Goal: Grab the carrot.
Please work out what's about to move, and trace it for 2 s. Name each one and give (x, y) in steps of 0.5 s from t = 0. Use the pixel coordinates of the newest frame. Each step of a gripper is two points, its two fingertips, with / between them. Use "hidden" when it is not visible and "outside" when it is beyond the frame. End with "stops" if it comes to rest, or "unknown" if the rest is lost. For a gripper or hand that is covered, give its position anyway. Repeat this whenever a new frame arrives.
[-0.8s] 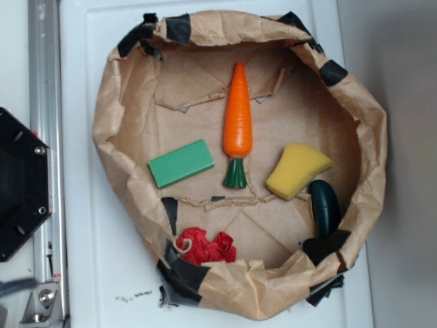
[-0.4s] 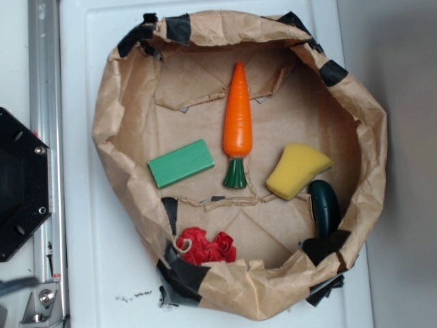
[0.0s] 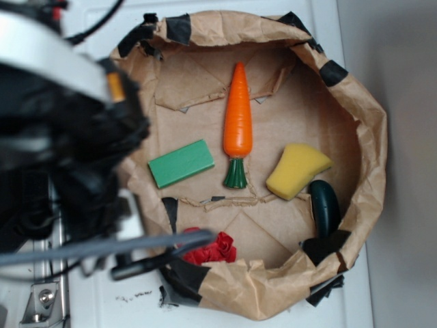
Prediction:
robot's right gripper: (80, 125)/(94, 222) (186, 124)/(227, 186) (197, 113)/(243, 157) (222, 117)/(267, 158) (236, 123)/(271, 152)

